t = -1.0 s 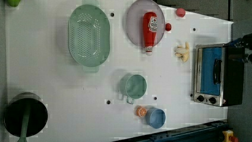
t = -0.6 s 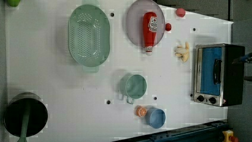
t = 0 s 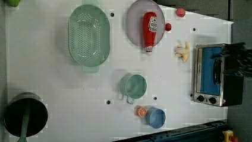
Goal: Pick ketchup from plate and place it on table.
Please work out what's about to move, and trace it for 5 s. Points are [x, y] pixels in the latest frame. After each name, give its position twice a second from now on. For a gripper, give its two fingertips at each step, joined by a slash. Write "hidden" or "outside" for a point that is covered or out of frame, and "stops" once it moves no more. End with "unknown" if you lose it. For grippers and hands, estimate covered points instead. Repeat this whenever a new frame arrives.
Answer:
red ketchup bottle: [150, 31] [150, 31] [150, 31] [150, 31] [151, 30] [152, 28] [156, 26] [169, 27] [202, 27] [200, 54] [177, 78]
black robot gripper: [211, 57]/[223, 73] [174, 51]/[188, 60] [159, 43]/[172, 48] [149, 37]/[161, 41] [146, 34]/[157, 37] [145, 31]/[154, 33] [146, 29]/[154, 31] [158, 28]/[166, 30] [190, 29]/[198, 30] [189, 54]/[196, 55] [168, 78]/[175, 79]

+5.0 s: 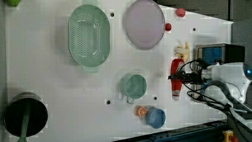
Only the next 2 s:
red ketchup bottle: [177, 78] [170, 78] [165, 78] stops
black robot gripper: [168, 78]/[175, 79] [165, 76]/[175, 79] [172, 71]/[183, 78] [208, 59]/[218, 71] [232, 50]/[242, 67]

